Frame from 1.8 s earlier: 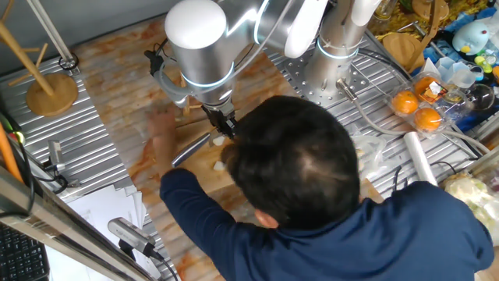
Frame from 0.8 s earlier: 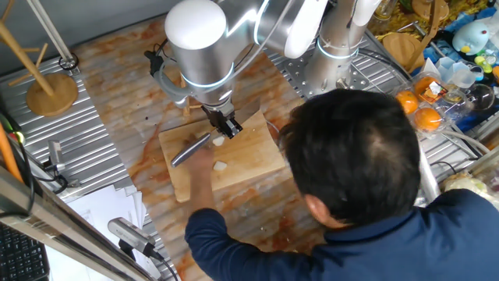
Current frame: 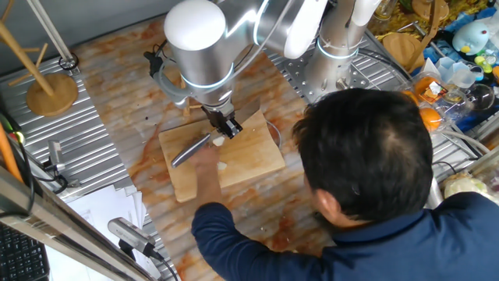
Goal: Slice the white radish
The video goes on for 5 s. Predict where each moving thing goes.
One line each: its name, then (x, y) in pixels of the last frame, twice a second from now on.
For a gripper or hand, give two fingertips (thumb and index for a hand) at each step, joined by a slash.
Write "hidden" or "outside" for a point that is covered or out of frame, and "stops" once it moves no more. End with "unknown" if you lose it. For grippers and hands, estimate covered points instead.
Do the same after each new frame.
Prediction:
steel kitchen knife: (221, 133) (221, 133) (220, 133) (220, 133) (220, 133) (220, 133) (217, 135) (213, 140) (211, 143) stops
hand on the left: (216, 153)/(208, 141) (217, 152)/(208, 143) (217, 152)/(208, 144) (217, 153)/(207, 144) (224, 162)/(210, 155) (247, 172)/(229, 165) (289, 179)/(270, 171) outside outside outside outside
hand on the right: outside outside outside outside outside (337, 212)/(333, 204) (335, 215)/(330, 206) (335, 225)/(330, 208) stops
gripper: (226, 133)/(226, 133) (226, 133)/(226, 133) (226, 133)/(226, 133) (226, 133)/(226, 133) (226, 134)/(226, 134) (226, 134)/(226, 134) (225, 136)/(225, 136) (219, 143)/(219, 143) (217, 145)/(217, 145) stops

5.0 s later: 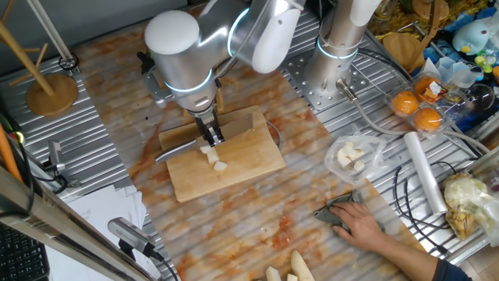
white radish slice: (220, 165) (220, 165) (220, 165) (220, 165) (220, 165) (220, 165) (220, 165) (220, 165) (226, 165) (250, 165) (252, 165)
white radish slice: hidden hidden hidden hidden (233, 150) (233, 150) (235, 153) (240, 161) (247, 167) (259, 167) (262, 165)
hand on the left: outside outside outside (229, 173)/(214, 162) (263, 185)/(248, 176) (269, 165)/(255, 158) (247, 159)/(233, 156) (237, 167)/(225, 160) (234, 173)/(225, 163) (265, 173)/(257, 162) (310, 177)/(290, 168)
gripper: (215, 143)/(215, 143) (215, 144)/(215, 144) (215, 146)/(215, 145) (215, 147)/(215, 147) (216, 147)/(215, 147) (215, 149)/(215, 149) (215, 150)/(215, 149) (215, 149)/(215, 149) (215, 149)/(215, 149) (216, 151)/(216, 150) (217, 154)/(217, 154)

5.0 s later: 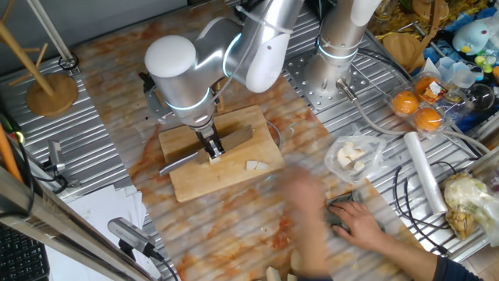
steel kitchen knife: (211, 149) (211, 150) (211, 152) (212, 152) (215, 150) (221, 148) (222, 148) (217, 151) (213, 152) (217, 152) (221, 150)
hand on the left: (310, 177)/(290, 168) (382, 251)/(373, 241) (380, 254)/(370, 244) stops
gripper: (217, 154)/(216, 154) (218, 155)/(217, 155) (218, 156)/(218, 155) (218, 155)/(218, 155) (222, 154)/(221, 153) (228, 150)/(228, 149) (231, 149)/(231, 149) (225, 153)/(225, 153) (219, 155)/(219, 155) (222, 155)/(221, 155) (228, 151)/(227, 151)

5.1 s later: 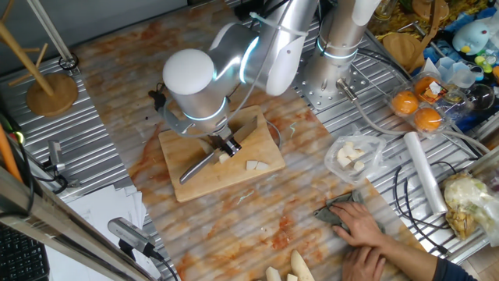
steel kitchen knife: (221, 149) (219, 147) (214, 146) (210, 147) (220, 144) (225, 143) (221, 141) (213, 140) (209, 142) (208, 144) (213, 144)
gripper: (229, 150)/(228, 150) (227, 149)/(226, 148) (217, 148)/(216, 148) (216, 149)/(216, 149) (224, 148)/(224, 148) (232, 145)/(232, 145) (230, 139)/(230, 139) (217, 141)/(217, 141) (216, 144)/(216, 143) stops

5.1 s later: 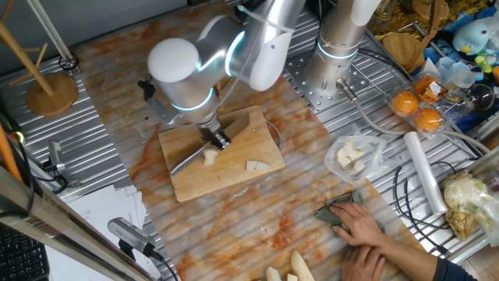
steel kitchen knife: (214, 144) (213, 143) (212, 141) (210, 140) (205, 139) (204, 141) (211, 140) (224, 139) (224, 137) (214, 136) (207, 137)
white radish slice: (262, 165) (262, 165) (262, 165) (262, 165) (262, 165) (262, 166) (311, 205) (346, 232) (343, 224) (322, 201) (274, 166)
hand on the left: (378, 254)/(368, 246) (378, 254)/(368, 246) (378, 254)/(368, 246) (377, 254)/(366, 246) (368, 250)/(356, 245) (356, 244)/(346, 243) (347, 240)/(340, 236) stops
hand on the right: (333, 227)/(329, 208) (333, 227)/(329, 208) (333, 227)/(329, 208) (333, 227)/(329, 207) (305, 205)/(302, 187) (263, 172)/(261, 159) (315, 209)/(312, 199) (352, 236)/(349, 226) (350, 229)/(346, 218) (328, 205)/(323, 194) (284, 175)/(281, 164)
gripper: (221, 146)/(220, 146) (233, 141)/(233, 141) (231, 137)/(230, 136) (216, 140)/(216, 140) (211, 144)/(211, 144) (211, 144)/(211, 144) (216, 145)/(215, 145) (235, 140)/(234, 139) (235, 137)/(235, 137) (221, 137)/(221, 137) (210, 141)/(210, 140)

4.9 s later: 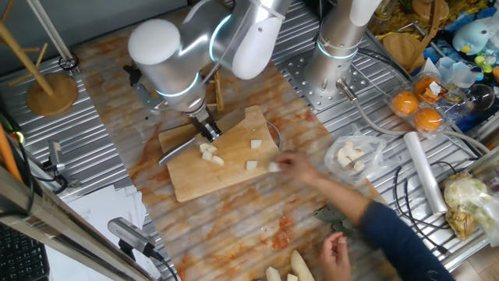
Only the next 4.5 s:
steel kitchen knife: (207, 137) (210, 137) (214, 137) (218, 137) (222, 135) (213, 134) (204, 137) (206, 138) (215, 136) (224, 135)
white radish slice: (274, 166) (271, 165) (267, 165) stops
hand on the right: (279, 171)/(276, 160) (303, 193)/(299, 181) (326, 215)/(321, 203) (345, 233)/(339, 220) stops
gripper: (212, 139)/(212, 139) (210, 141)/(210, 141) (213, 142)/(213, 141) (227, 138)/(227, 138) (231, 134)/(231, 133) (220, 133)/(220, 133) (210, 138)/(210, 138) (210, 140)/(209, 140) (218, 140)/(218, 139) (231, 135)/(231, 135)

